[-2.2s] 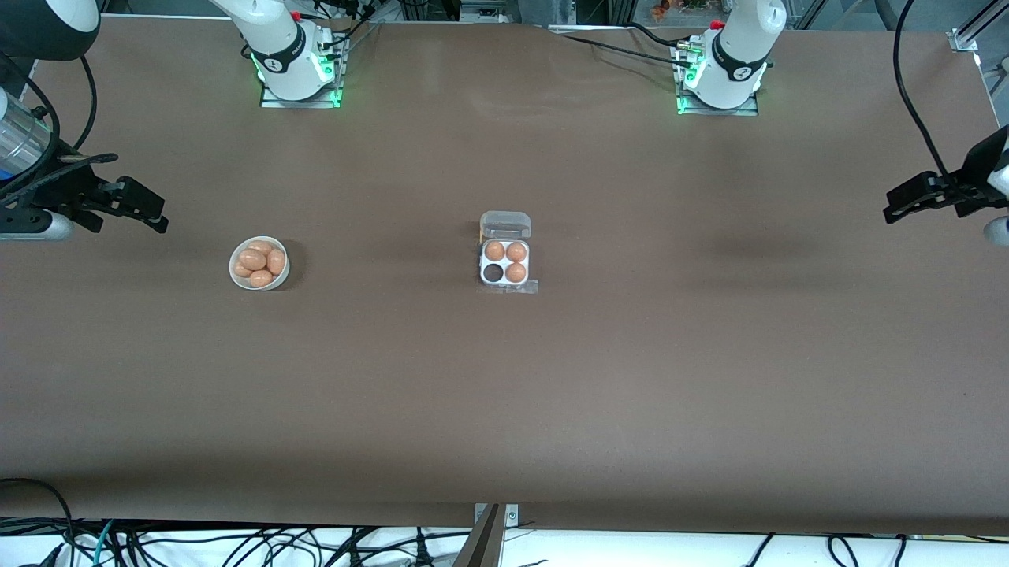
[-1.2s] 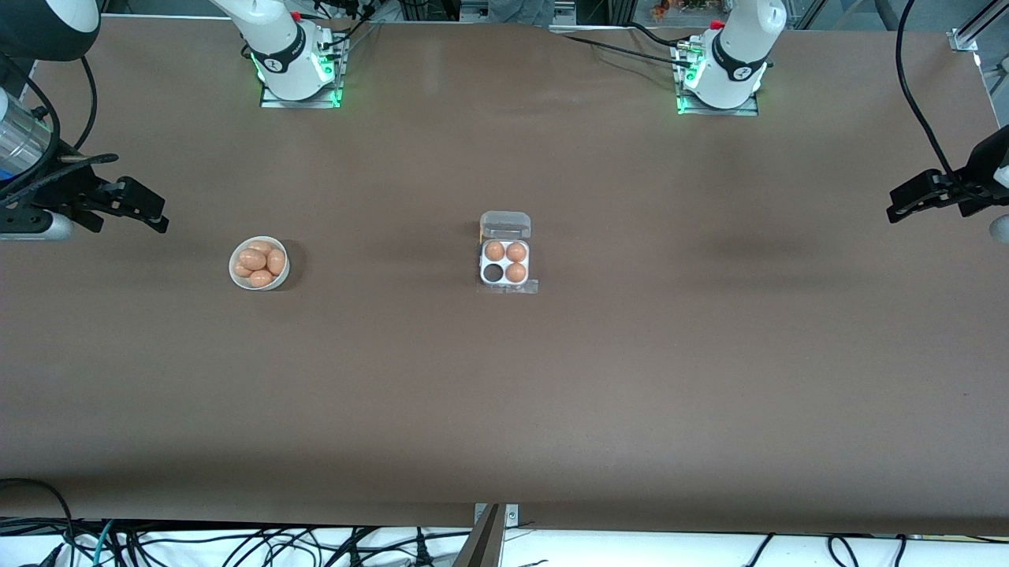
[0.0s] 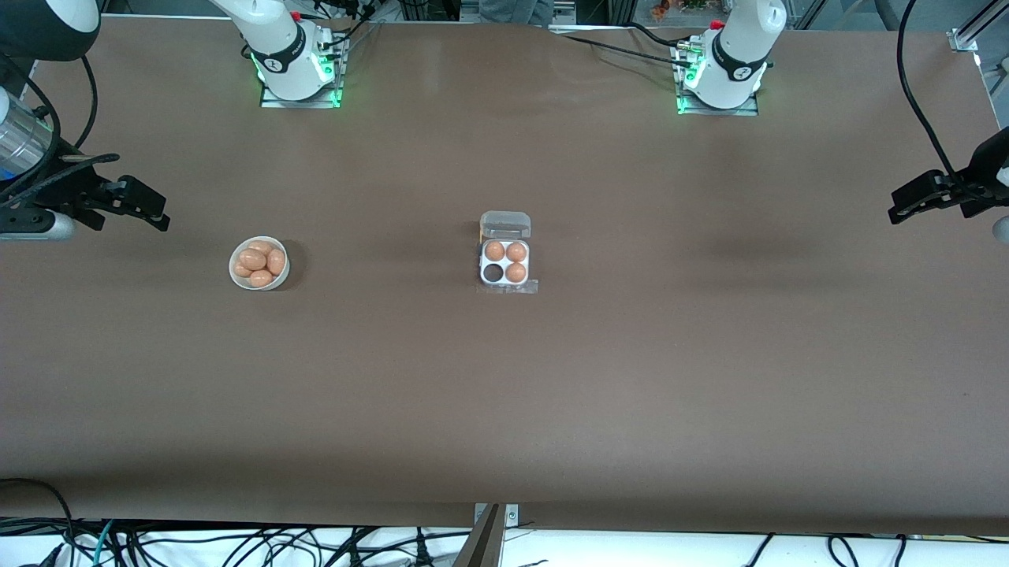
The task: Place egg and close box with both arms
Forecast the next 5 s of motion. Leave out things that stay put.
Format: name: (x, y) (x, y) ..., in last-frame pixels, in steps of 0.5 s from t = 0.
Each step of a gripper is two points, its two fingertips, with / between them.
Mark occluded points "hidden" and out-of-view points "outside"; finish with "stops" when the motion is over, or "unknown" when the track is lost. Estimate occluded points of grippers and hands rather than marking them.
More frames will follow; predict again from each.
robot's right gripper: (104, 225)/(163, 226) (104, 225)/(163, 225) (112, 226)/(171, 227) (145, 235)/(200, 234) (184, 263)/(233, 262) (212, 268)/(254, 267) (224, 266)/(263, 262) (229, 264)/(267, 260) (233, 263)/(268, 260) (239, 262)/(268, 259) (242, 262)/(268, 260)

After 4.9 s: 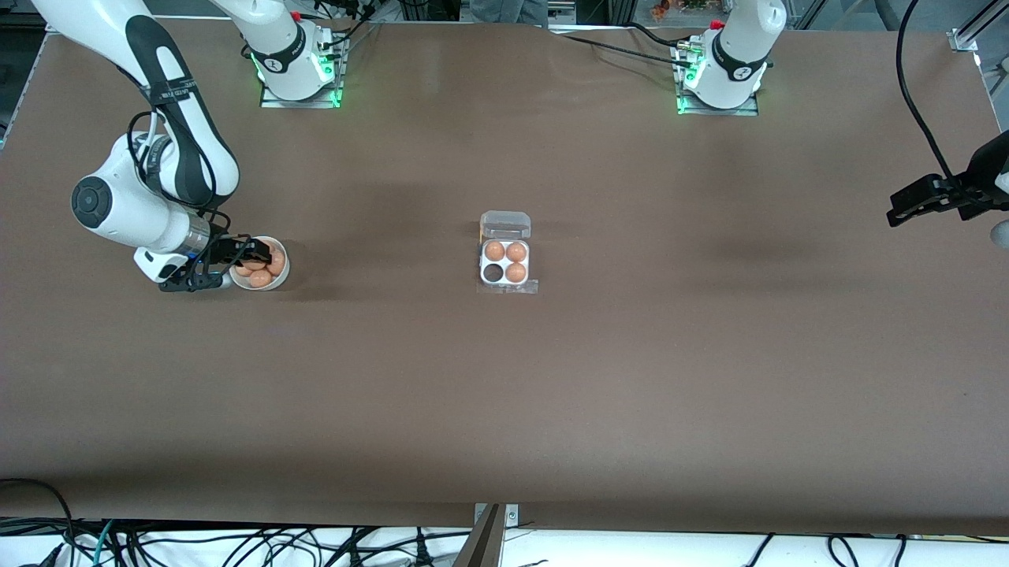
brown egg: (252, 258) (252, 258) (252, 258) (253, 258) (260, 258) (301, 253) (342, 248) (381, 249) (417, 255) (453, 261) (482, 265)
robot's right gripper: (241, 262)/(268, 260) (246, 262)/(267, 261) (248, 262)/(267, 261) (248, 263)/(268, 261) (247, 264)/(266, 262) (268, 259)/(287, 259) (330, 249)/(345, 255) (384, 248)/(395, 263) (423, 251)/(432, 270) (454, 253)/(463, 273) (482, 255)/(490, 275)

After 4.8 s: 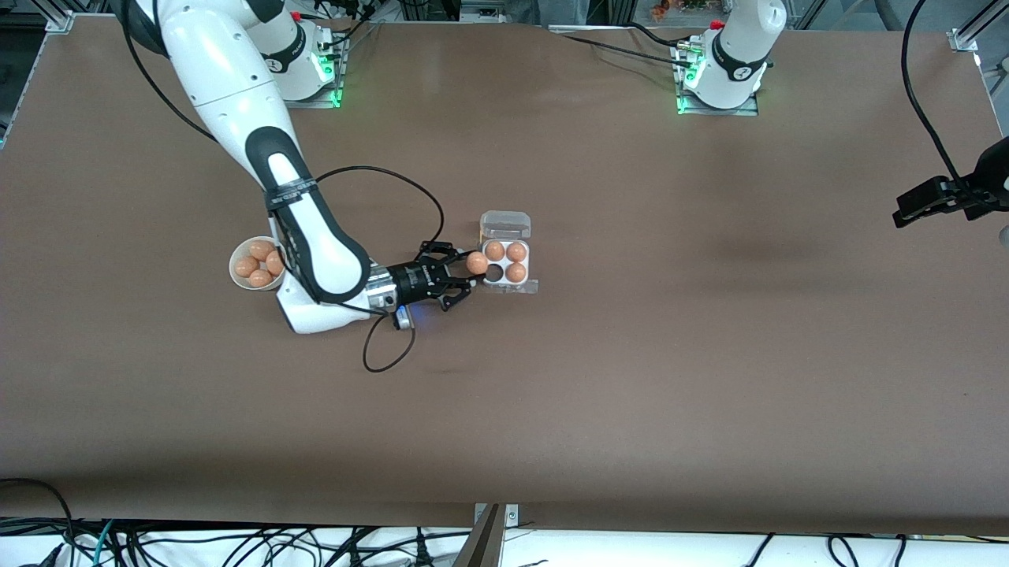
brown egg: (478, 263) (491, 267) (498, 264) (504, 260) (492, 271) stops
robot's left gripper: (898, 221)/(964, 213) (899, 221)/(964, 213) (899, 221)/(964, 213) (838, 218)/(894, 218) (727, 210)/(769, 212) (634, 174)/(655, 175) (554, 150)/(563, 150) (513, 158)/(519, 157) (504, 190)/(509, 189) (516, 232)/(521, 231) (592, 276)/(621, 267)
robot's right gripper: (474, 254)/(482, 274) (490, 258)/(497, 277) (496, 256)/(503, 275) (502, 252)/(509, 271) (492, 247)/(507, 284) (483, 254)/(502, 289) (438, 263)/(463, 296) (366, 269)/(400, 294) (265, 289)/(314, 296) (202, 293)/(261, 295) (123, 228)/(187, 235)

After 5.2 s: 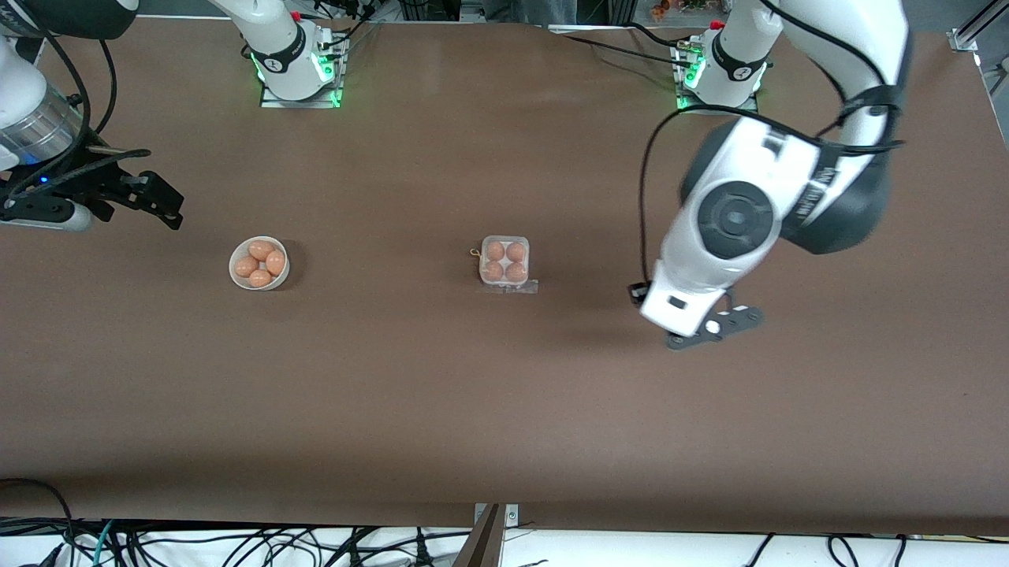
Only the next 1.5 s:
robot's left gripper: (646, 297)/(680, 287) (737, 320)/(784, 310) (833, 300)/(892, 295) (859, 239)/(914, 235)

